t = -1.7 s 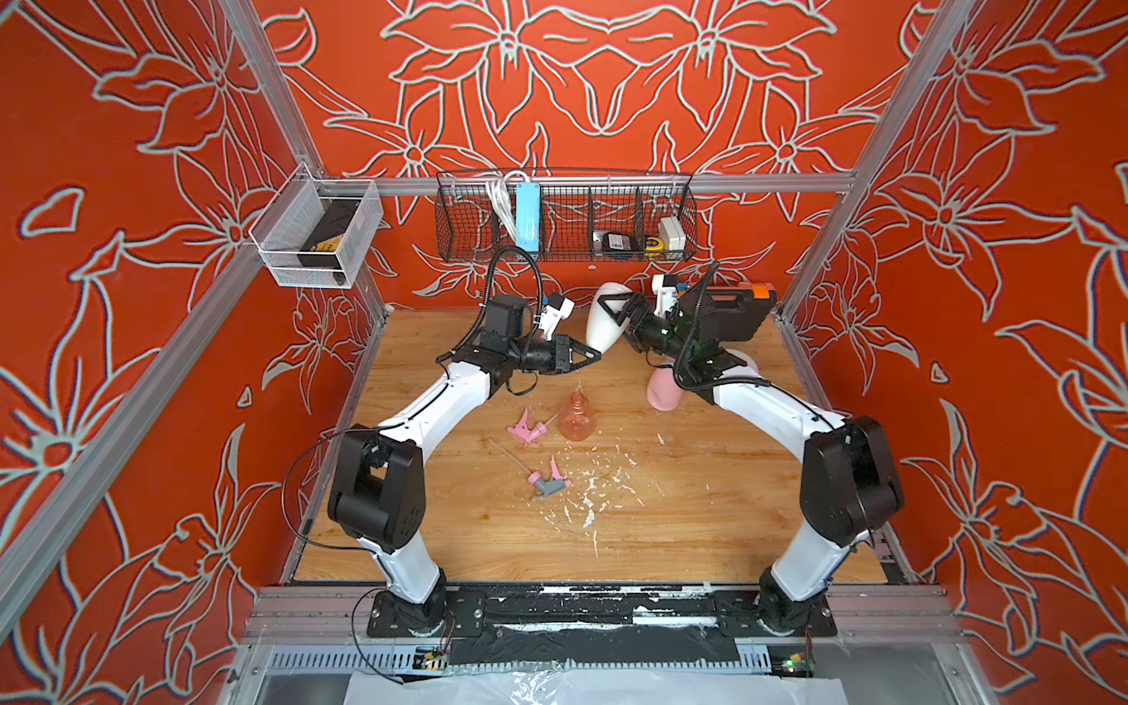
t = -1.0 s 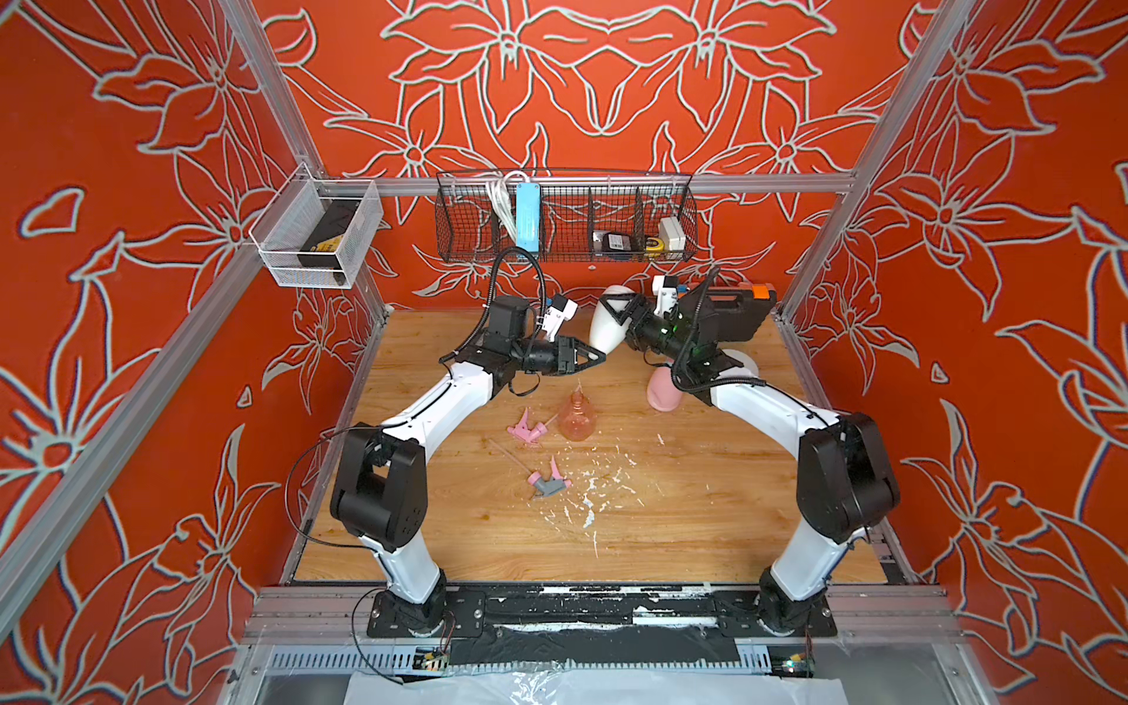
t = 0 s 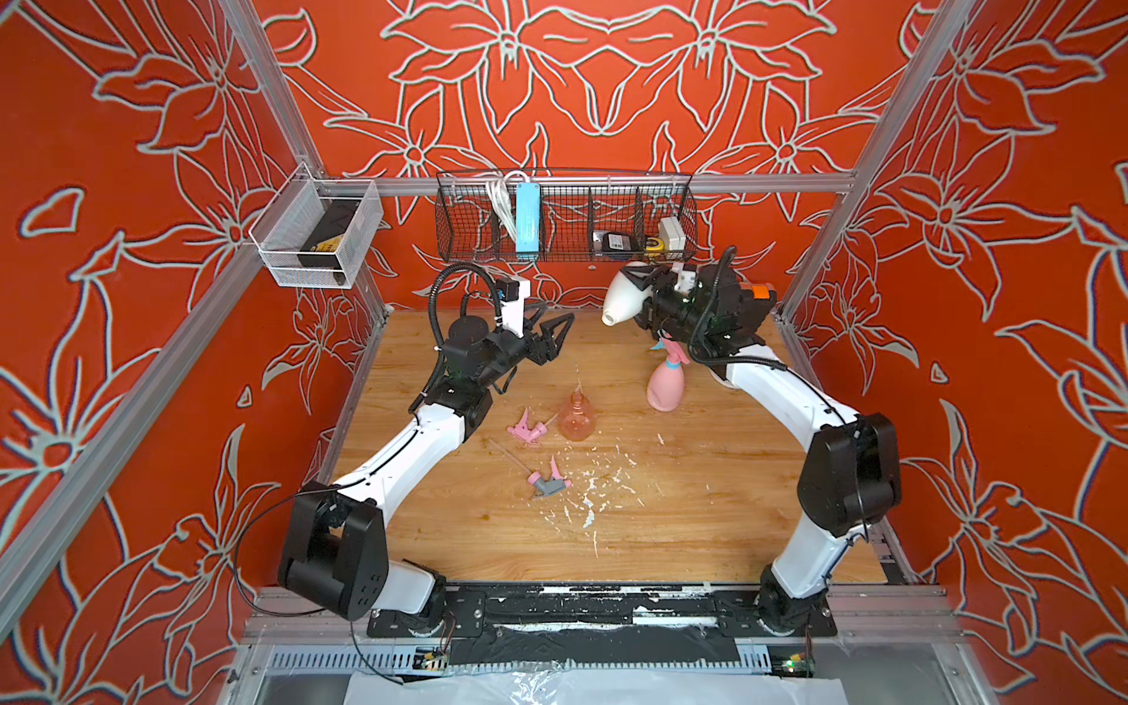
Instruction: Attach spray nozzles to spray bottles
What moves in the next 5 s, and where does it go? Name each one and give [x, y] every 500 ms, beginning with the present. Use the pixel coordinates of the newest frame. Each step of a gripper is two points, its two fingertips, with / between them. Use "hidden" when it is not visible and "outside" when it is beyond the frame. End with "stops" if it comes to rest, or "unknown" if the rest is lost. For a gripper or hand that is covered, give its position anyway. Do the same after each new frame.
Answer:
white plastic bottle: [626, 296] [614, 318] [606, 333] [606, 335] [606, 335] [605, 332] stops
left gripper: [573, 314]/[571, 324] [566, 321]/[577, 335] [569, 333]/[581, 347] [587, 349]/[585, 361] [595, 354]/[588, 365] [598, 351]/[589, 363] [599, 345]/[590, 357] [588, 332]/[596, 346] [585, 328]/[596, 339] [576, 335]/[601, 349] [576, 337]/[596, 345]
right gripper: [622, 271]/[640, 301] [611, 297]/[621, 333] [605, 314]/[610, 353] [607, 317]/[610, 355] [607, 317]/[609, 355] [604, 314]/[609, 352] stops

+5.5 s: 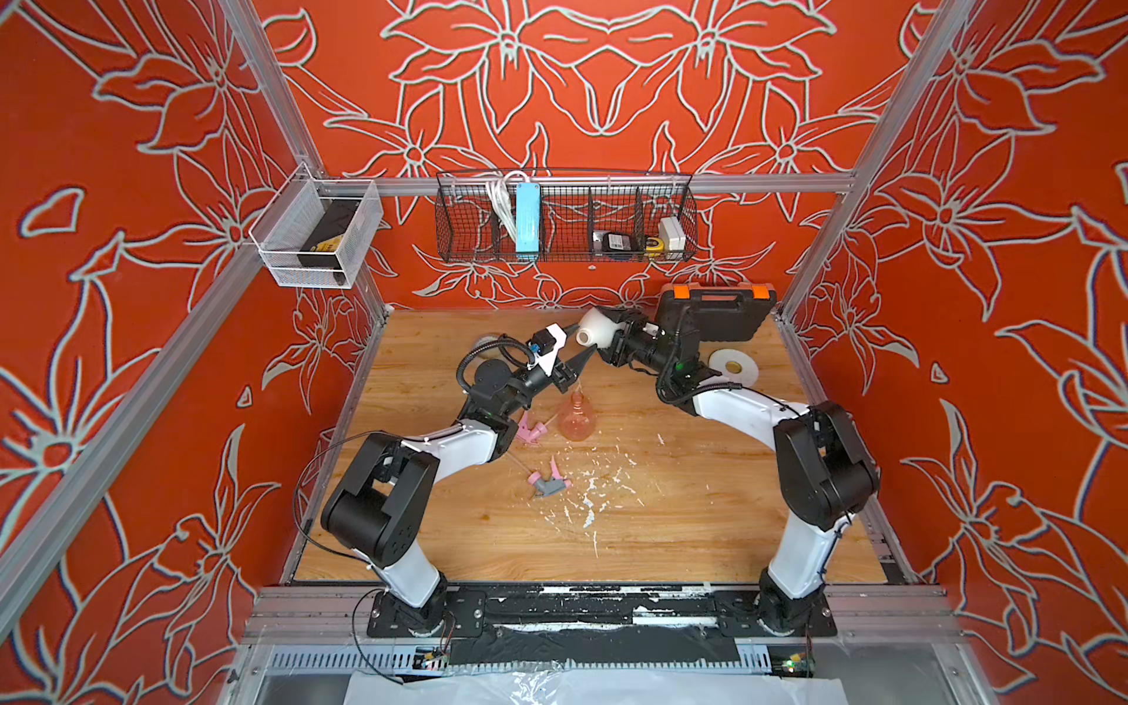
white plastic bottle: [598, 328] [596, 330] [596, 326] [596, 326] [558, 355] [541, 375] [542, 369] stops
left gripper: [578, 340]/[596, 347] [580, 335]/[594, 342] [580, 330]/[592, 337] [580, 328]/[592, 335] [581, 331]/[591, 339] [573, 324]/[587, 337] [561, 328]/[563, 342] [545, 340]/[536, 356] [532, 367]/[522, 379] [534, 363]/[523, 375] [531, 346]/[521, 361]
right gripper: [599, 308]/[603, 349] [596, 310]/[599, 351] [594, 307]/[598, 349] [594, 307]/[598, 349] [597, 314]/[594, 356] [608, 319]/[603, 358] [607, 336]/[602, 356] [601, 360]/[596, 368] [573, 345]/[573, 354] [558, 348]/[556, 356] [553, 356]/[551, 363]

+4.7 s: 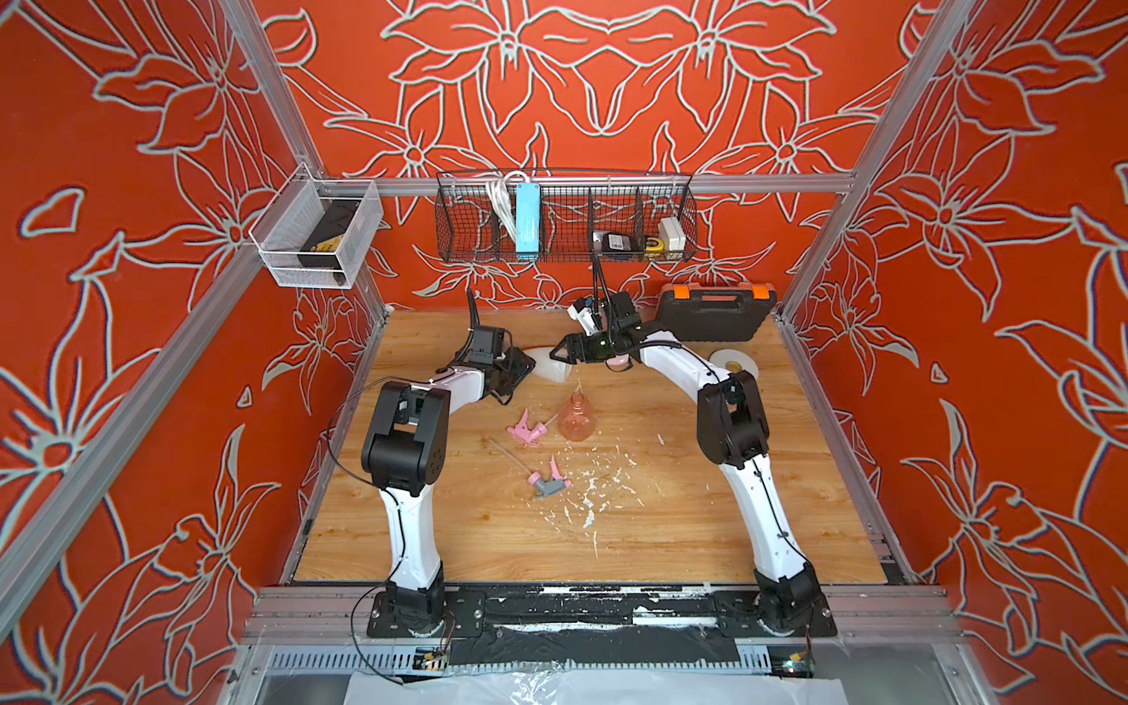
left gripper: [534, 361]/[524, 374] [531, 342]/[520, 358] [533, 341]/[522, 357] [539, 333]/[528, 348] [551, 318]/[545, 329] [555, 337]/[551, 349] [552, 342]/[548, 354] [561, 353]/[554, 367] [564, 357]/[556, 371] stops

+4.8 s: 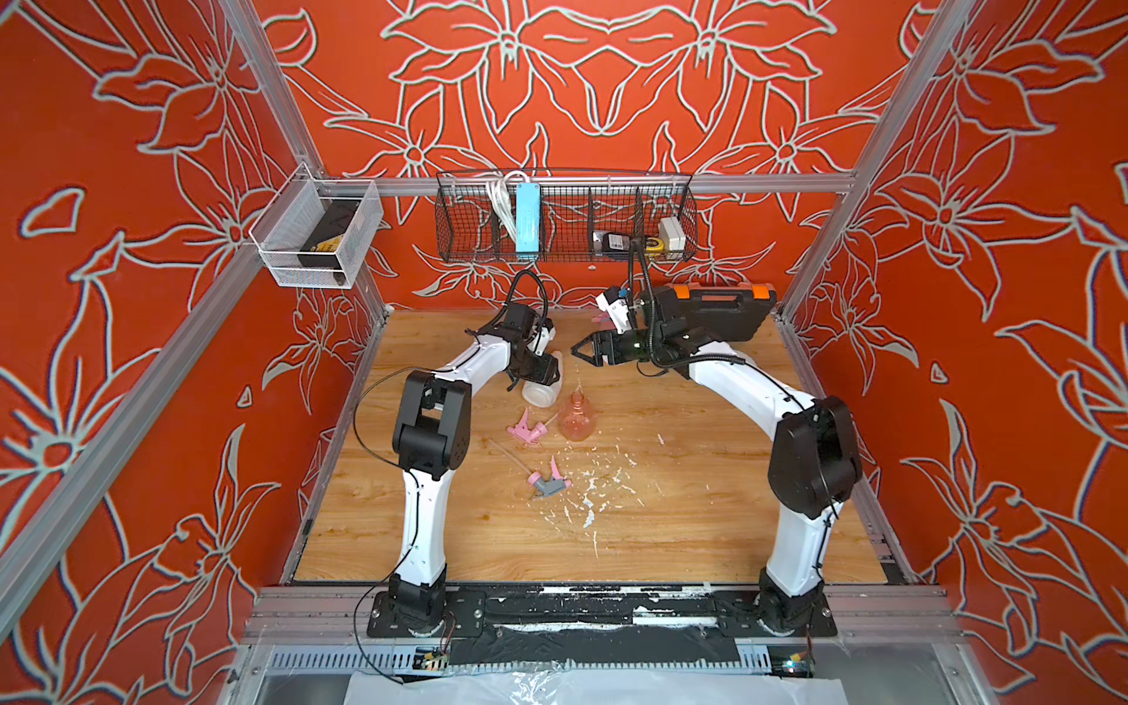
white plastic bottle: [543, 382] [555, 369] [568, 355] [579, 344] [581, 347] [583, 349] [585, 349] [585, 347] [597, 336] stops
left gripper: [559, 367]/[550, 382] [563, 356]/[564, 371] [567, 345]/[578, 360] [571, 337]/[589, 351] [573, 339]/[591, 353] [575, 340]/[592, 354] [577, 340]/[595, 354] [578, 337]/[599, 351] [582, 350]/[603, 364] stops
right gripper: [571, 347]/[571, 354] [570, 332]/[570, 340] [569, 317]/[570, 325] [568, 305]/[570, 314] [572, 304]/[573, 313] [576, 302]/[578, 311] [580, 300]/[582, 308] [582, 300]/[583, 307] [594, 290]/[595, 297] stops

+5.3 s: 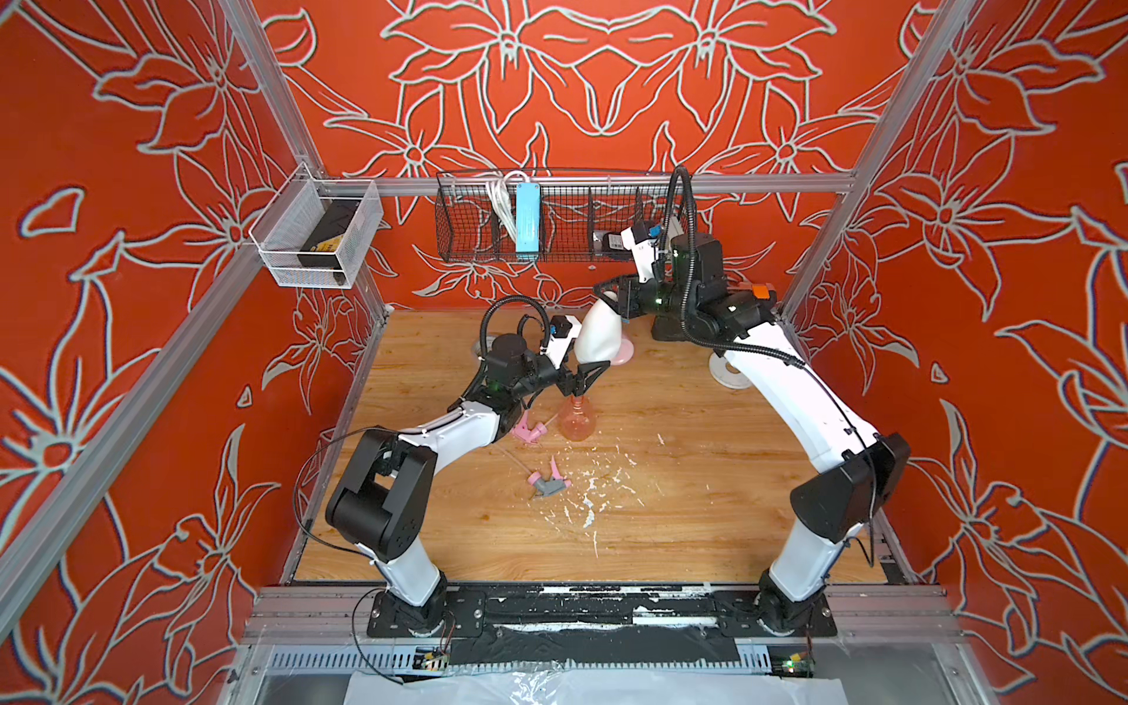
white plastic bottle: [599, 333] [548, 330] [496, 328] [467, 332] [470, 348] [472, 358] [473, 358] [471, 356] [462, 352] stops
translucent pink bottle: [576, 418] [576, 418] [576, 418] [576, 418] [576, 418] [582, 417] [606, 413] [641, 408] stops
left gripper: [587, 351]/[610, 365] [537, 349]/[563, 355] [488, 347]/[516, 346] [460, 351]/[490, 346] [465, 366]/[495, 360] [469, 375]/[499, 370] [469, 375]/[499, 370] [468, 373]/[497, 368] [460, 368]/[488, 362] stops
right gripper: [594, 286]/[596, 293] [588, 332]/[590, 340] [582, 378]/[584, 387] [576, 404]/[579, 415] [571, 399]/[577, 412] [572, 396]/[582, 410] [595, 393]/[605, 407] [626, 380]/[635, 395] [605, 359]/[614, 374] [581, 389]/[588, 402] [555, 432]/[561, 442]

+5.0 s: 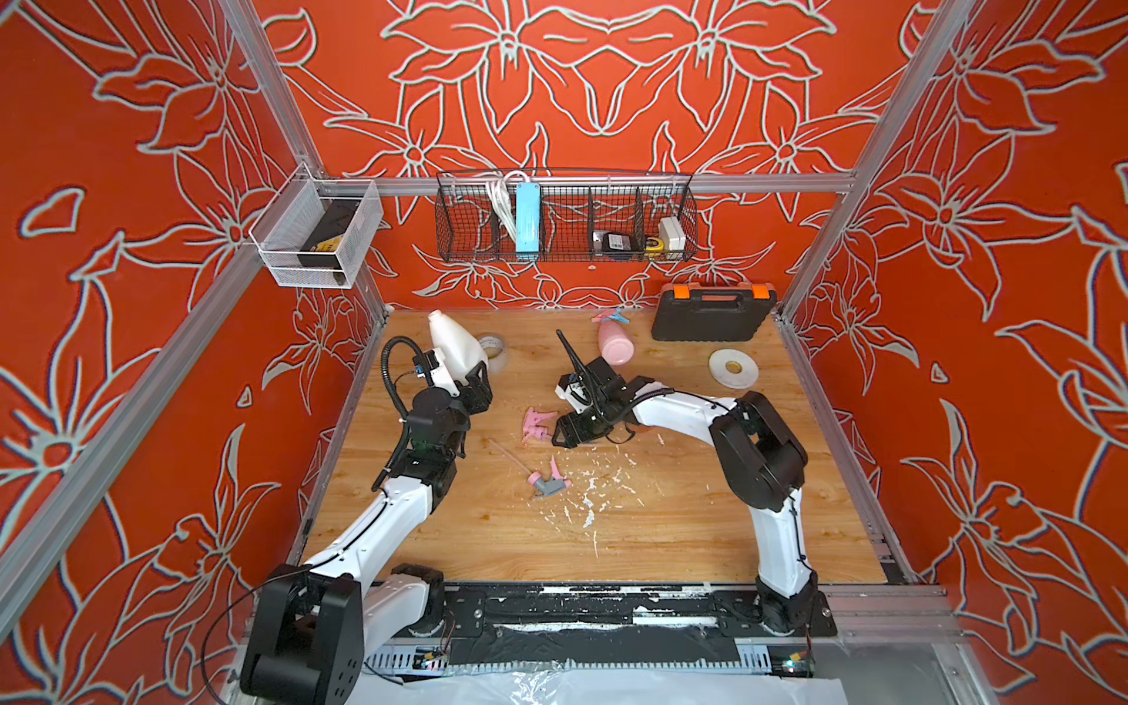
white plastic bottle: [458, 351] [458, 351] [460, 350] [463, 348] [473, 342] [538, 349] [582, 362] [589, 370] stops
pink spray nozzle with tube: [539, 427] [538, 428] [538, 430] [538, 430] [551, 417] [602, 322] [609, 252] [586, 239] stops
left gripper: [455, 367]/[483, 361] [455, 367]/[483, 361] [456, 366]/[484, 361] [458, 365]/[487, 360] [468, 361]/[498, 357] [528, 366]/[555, 372] [569, 378]/[593, 390] [575, 386]/[599, 398] stops
right gripper: [553, 435]/[559, 444] [538, 433]/[546, 443] [530, 432]/[538, 442] [528, 432]/[536, 442] [544, 419]/[553, 430] [593, 332]/[603, 337] [600, 267]/[610, 268] [578, 251]/[588, 253] [582, 253]/[593, 255] stops

